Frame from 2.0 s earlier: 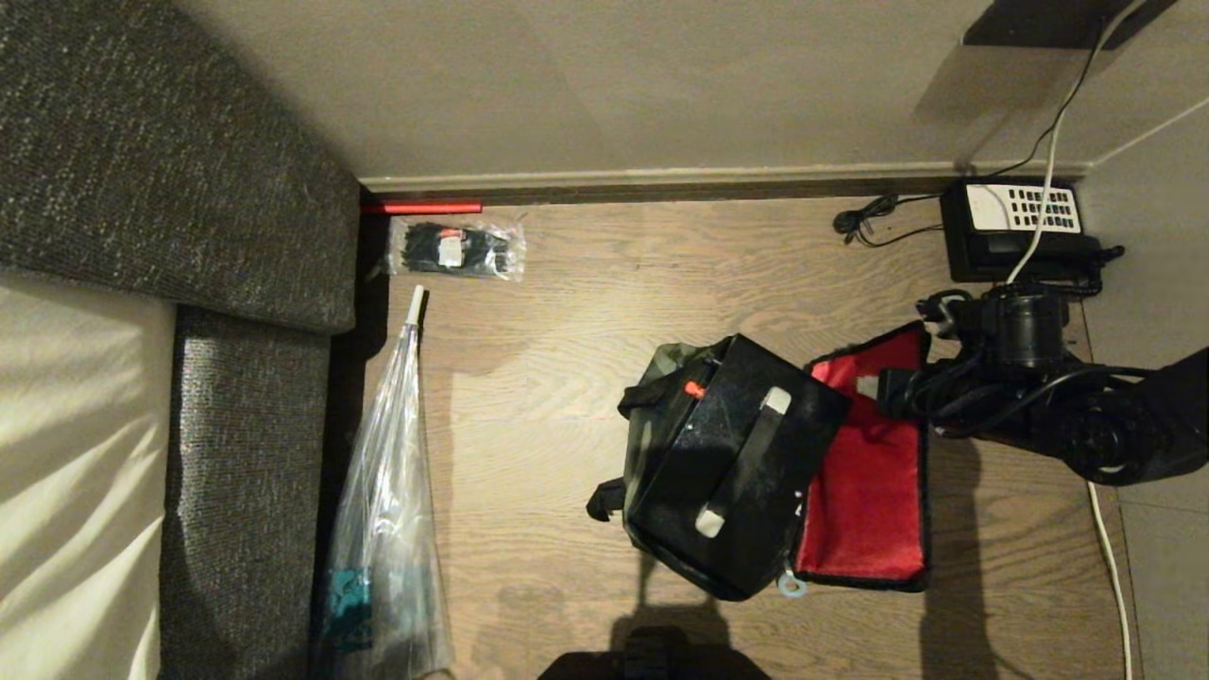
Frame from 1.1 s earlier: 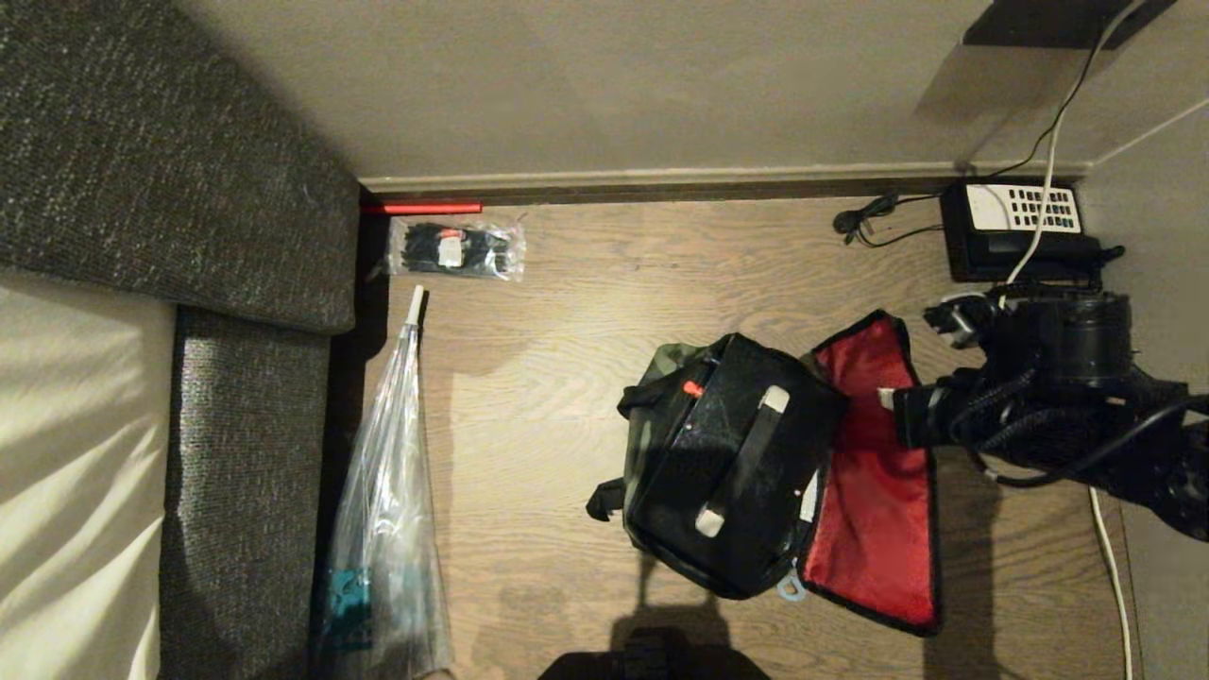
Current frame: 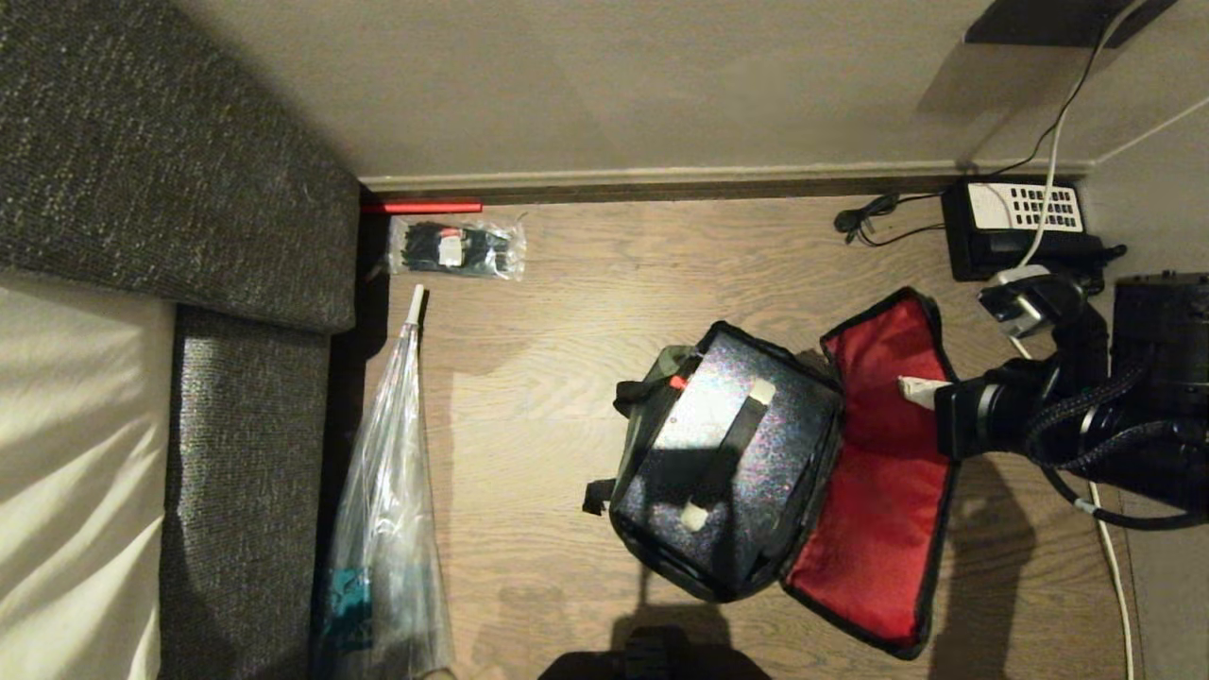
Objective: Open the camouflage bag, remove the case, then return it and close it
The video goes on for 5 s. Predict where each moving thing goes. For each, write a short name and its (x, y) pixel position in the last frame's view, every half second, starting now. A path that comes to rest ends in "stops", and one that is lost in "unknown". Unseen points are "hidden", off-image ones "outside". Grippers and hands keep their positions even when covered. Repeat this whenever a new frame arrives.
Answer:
camouflage bag: (774, 470) (778, 449) (795, 466) (766, 475) (751, 457) (788, 392) (771, 391) (754, 401) stops
black glittery case with handle: (723, 457) (716, 448) (714, 448) (737, 458) (741, 461) (727, 427) (735, 417) stops
robot's right gripper: (928, 392) (937, 361) (968, 374) (896, 417) (878, 375) (933, 261) (952, 254) (923, 289) (880, 362) (880, 421) (859, 348)

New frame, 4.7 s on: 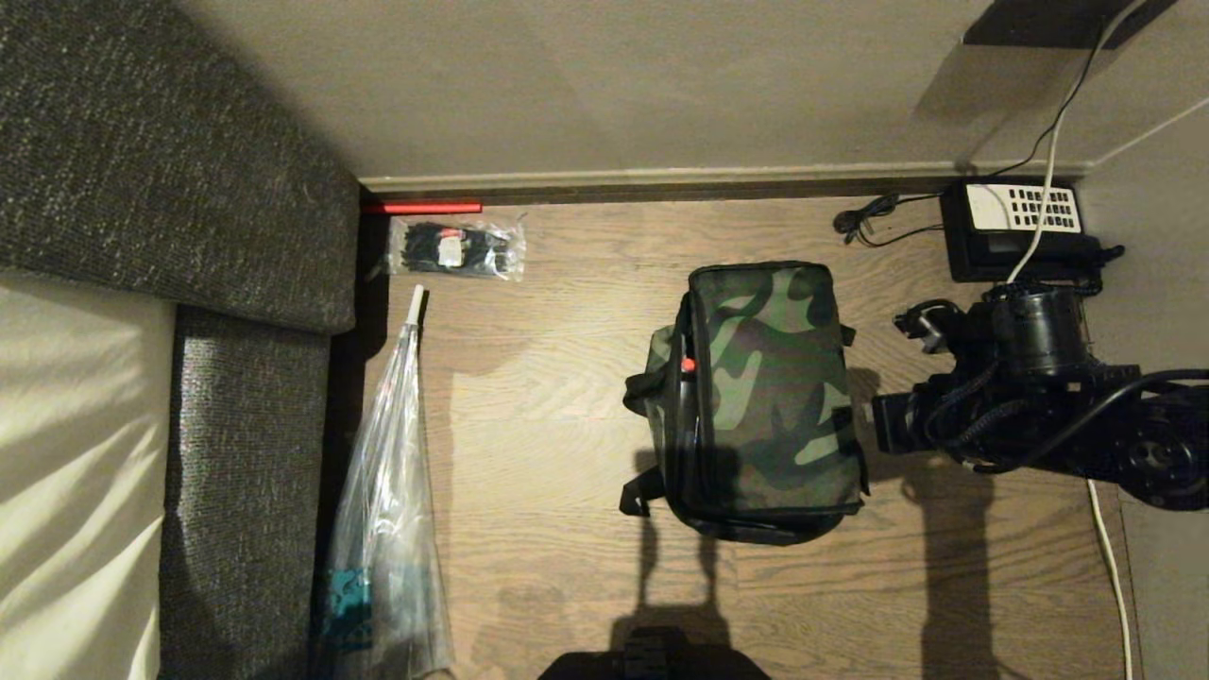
camouflage bag: (754, 404) (754, 405) (754, 406) (752, 413) (745, 432) (744, 427) stops
robot's right gripper: (883, 415) (848, 308) (824, 240) (809, 279) (805, 326) (850, 278) (890, 355) (871, 433) (870, 436) (879, 444) (829, 469)

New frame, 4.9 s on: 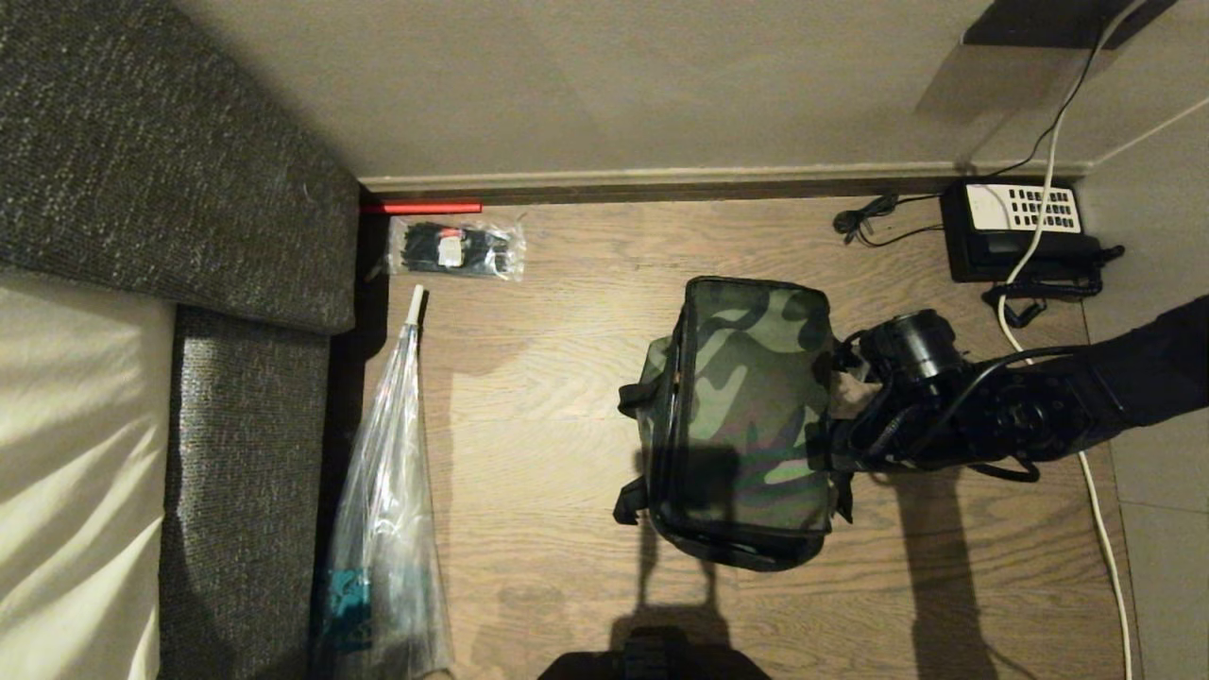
camouflage bag: (737, 423) (736, 421) (735, 420) (735, 419) (735, 419) (735, 419) (735, 420) (735, 420) (735, 421) (730, 435) (723, 455)
robot's right gripper: (842, 459) (805, 480) (803, 474) (892, 484) (1153, 569) outside stops

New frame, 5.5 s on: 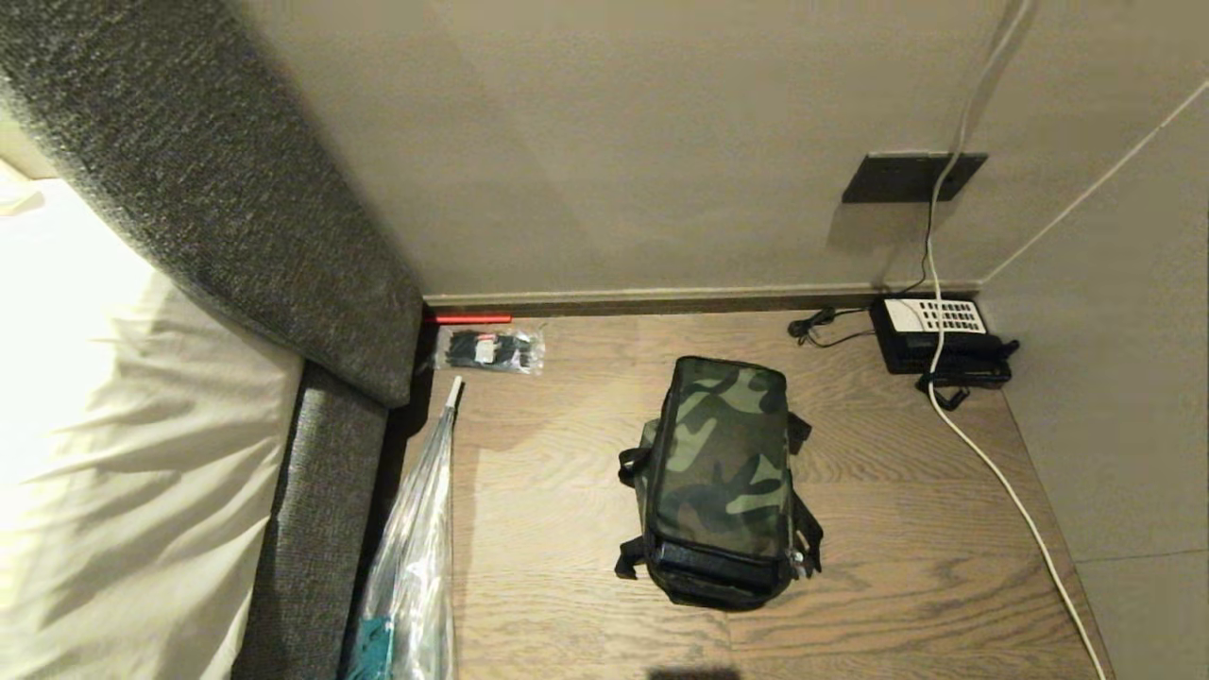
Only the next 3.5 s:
camouflage bag: (720, 482) (718, 508) (716, 535) (714, 560) (714, 584) (713, 592) (713, 600) (712, 608)

